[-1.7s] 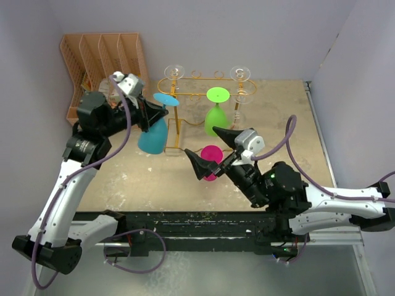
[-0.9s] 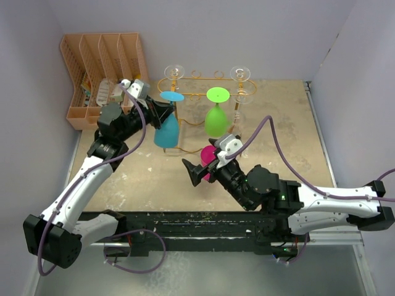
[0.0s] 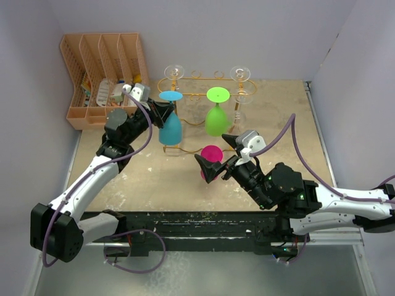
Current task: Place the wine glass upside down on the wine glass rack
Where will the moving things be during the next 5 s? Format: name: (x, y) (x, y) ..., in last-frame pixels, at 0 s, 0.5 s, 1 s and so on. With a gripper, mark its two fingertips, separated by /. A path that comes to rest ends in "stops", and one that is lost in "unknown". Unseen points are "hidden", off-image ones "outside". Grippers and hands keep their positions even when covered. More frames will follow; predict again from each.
blue wine glass: (170, 121) (171, 118) (172, 116) stops
pink wine glass: (211, 161) (211, 161) (211, 161) (211, 161) (211, 161) (211, 162) (197, 162) (180, 147) (186, 108) (185, 89) (177, 94)
robot's left gripper: (174, 104)/(174, 105) (169, 107)/(176, 111) (161, 106)/(179, 115) (145, 126)/(165, 135) (132, 141)/(154, 149) (134, 142)/(155, 150) (136, 138)/(157, 144) (117, 119)/(137, 123) (123, 106)/(141, 109) (150, 85)/(163, 86) (161, 73)/(169, 73)
robot's right gripper: (196, 153)/(221, 134) (195, 156)/(220, 136) (189, 167)/(208, 143) (198, 156)/(207, 149) (197, 163)/(204, 157) (201, 163)/(204, 161) (196, 165)/(196, 165) (180, 156)/(181, 156) (194, 108)/(194, 108) (183, 109)/(184, 108) (172, 118)/(172, 117)

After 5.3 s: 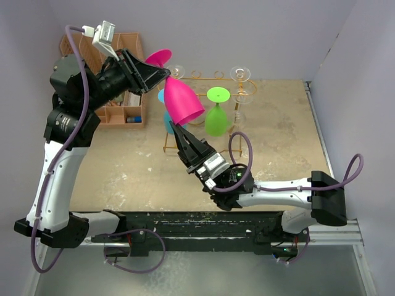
pink wine glass: (178, 93) (178, 99) (174, 101) (171, 99) (167, 101) (164, 98) (162, 97) (163, 107) (167, 121) (176, 127) (184, 132)
robot's left gripper: (165, 69)/(168, 69) (167, 70)/(170, 70) (169, 72)/(174, 72) (174, 71)/(176, 71) (175, 71)/(176, 71) (175, 68)/(175, 68) (174, 69)/(175, 70) (175, 75)/(176, 76) (184, 109)/(185, 110) (198, 115)/(199, 116) (195, 118)/(196, 119)
robot's right gripper: (170, 122)/(171, 121) (168, 128)/(168, 128) (160, 129)/(160, 129) (157, 126)/(158, 126) (149, 126)/(149, 126) (142, 138)/(152, 128) (169, 149)/(184, 134) (170, 136)/(184, 127) (220, 128)/(239, 119) (224, 136)/(241, 126) (227, 135)/(245, 125)

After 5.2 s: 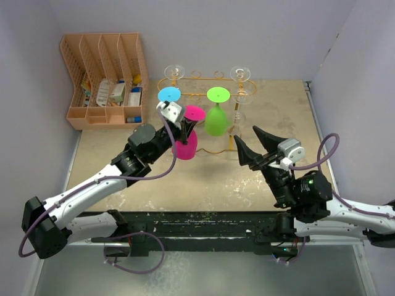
pink wine glass: (188, 135) (191, 132) (194, 129) (197, 125) (198, 122) (196, 120) (194, 118) (194, 120) (196, 118) (196, 115) (195, 114)
robot's left gripper: (196, 117)/(197, 117) (197, 114)/(198, 115) (199, 109)/(200, 109) (200, 106)/(201, 106) (200, 105)/(202, 105) (198, 101)/(200, 101) (195, 99)/(197, 99) (196, 101)/(197, 101) (198, 100)/(199, 100) (195, 100)/(202, 102) (181, 96)/(206, 102)
robot's right gripper: (233, 135)/(250, 126) (222, 140)/(238, 131) (226, 140)/(240, 131) (234, 140)/(249, 131) (238, 141)/(253, 132) (238, 143)/(253, 134) (235, 144)/(249, 134) (234, 145)/(249, 135) (235, 146)/(250, 135) (235, 147)/(250, 136) (231, 148)/(246, 137)

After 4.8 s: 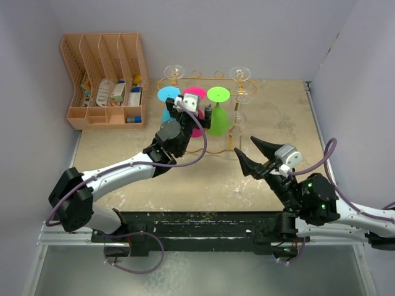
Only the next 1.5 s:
robot's left gripper: (185, 97)/(209, 104) (177, 103)/(202, 111) (179, 121)/(200, 134) (149, 98)/(171, 121)
robot's right gripper: (233, 147)/(248, 136) (228, 149)/(242, 139) (226, 151)/(241, 140) (235, 148)/(260, 135)

